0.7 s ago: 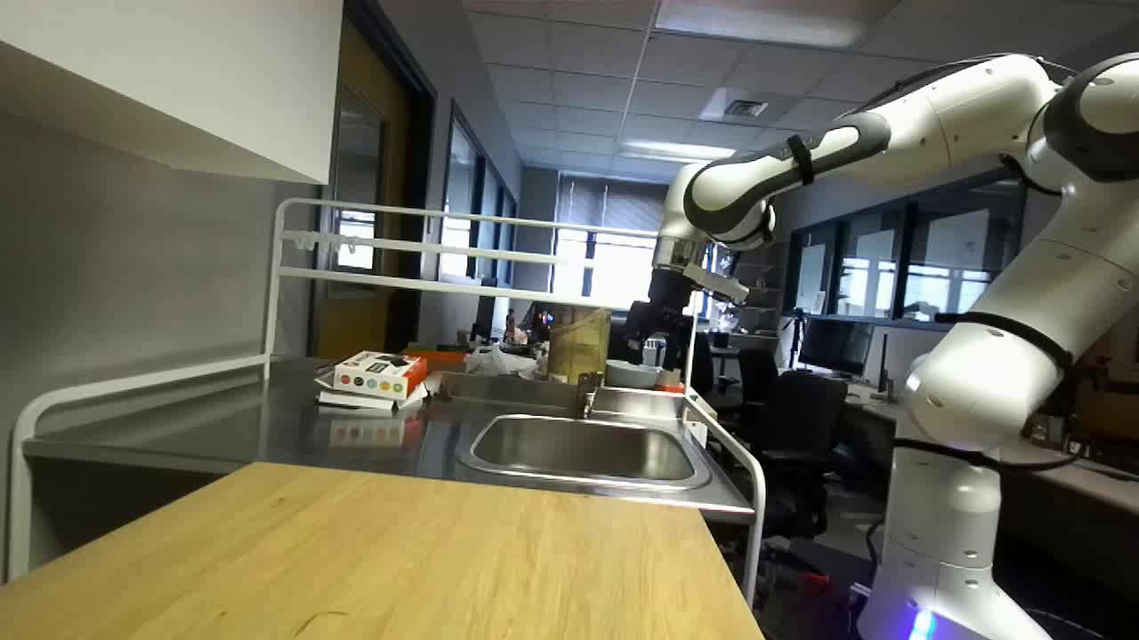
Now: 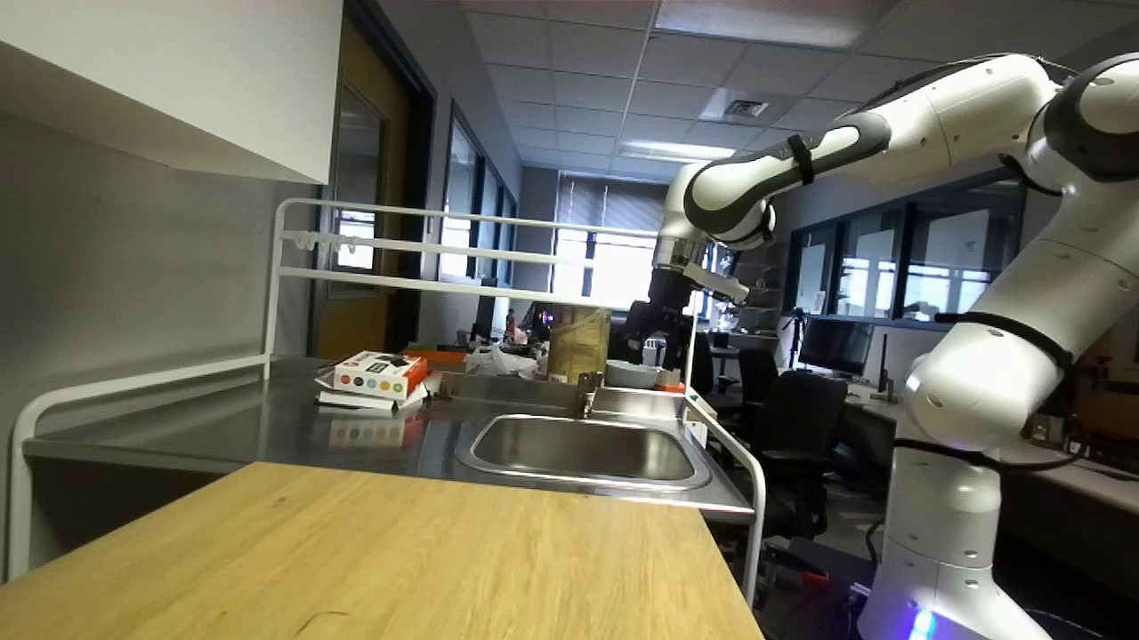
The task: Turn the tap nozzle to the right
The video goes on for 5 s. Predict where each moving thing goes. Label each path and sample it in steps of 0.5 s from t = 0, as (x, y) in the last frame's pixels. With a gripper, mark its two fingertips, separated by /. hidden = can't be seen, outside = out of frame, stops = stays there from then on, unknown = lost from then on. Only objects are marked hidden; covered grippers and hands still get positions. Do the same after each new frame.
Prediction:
gripper: (666, 368)/(634, 362) (666, 368)/(634, 362) (666, 368)/(634, 362) (664, 370)/(631, 364) (640, 364)/(604, 356) (622, 371)/(584, 362) (605, 372)/(566, 365) (610, 386)/(571, 383) (599, 394)/(581, 393) (594, 395)/(588, 395) (597, 397)/(591, 396)

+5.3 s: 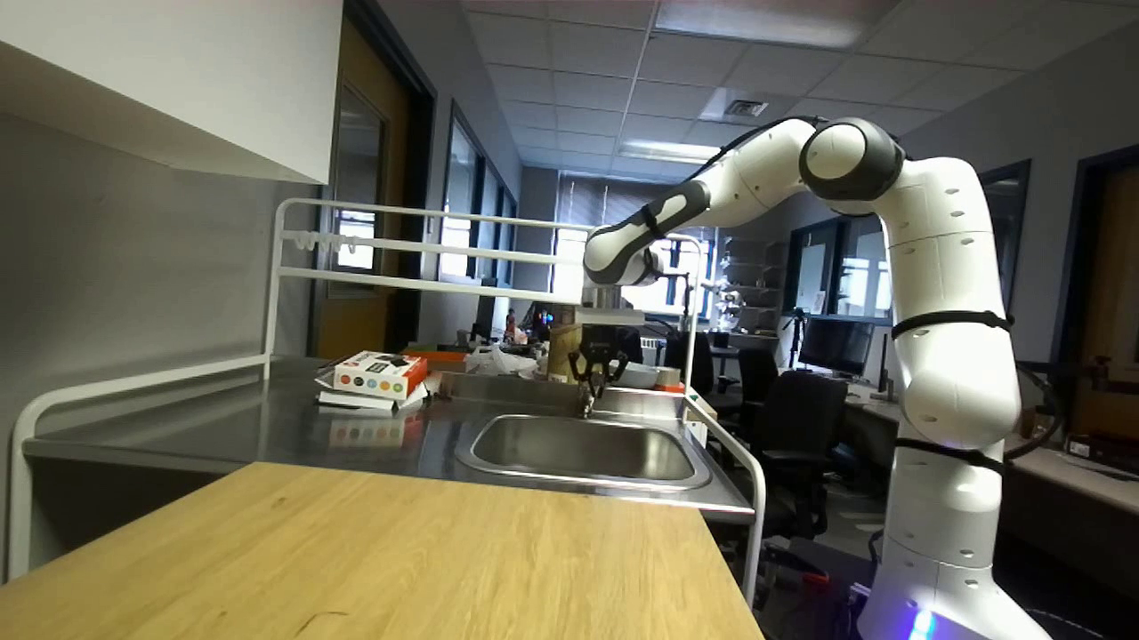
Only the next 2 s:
gripper: (600, 398)/(594, 397) (609, 402)/(603, 402) (614, 406)/(608, 406) (619, 406)/(604, 405) (635, 394)/(597, 391)

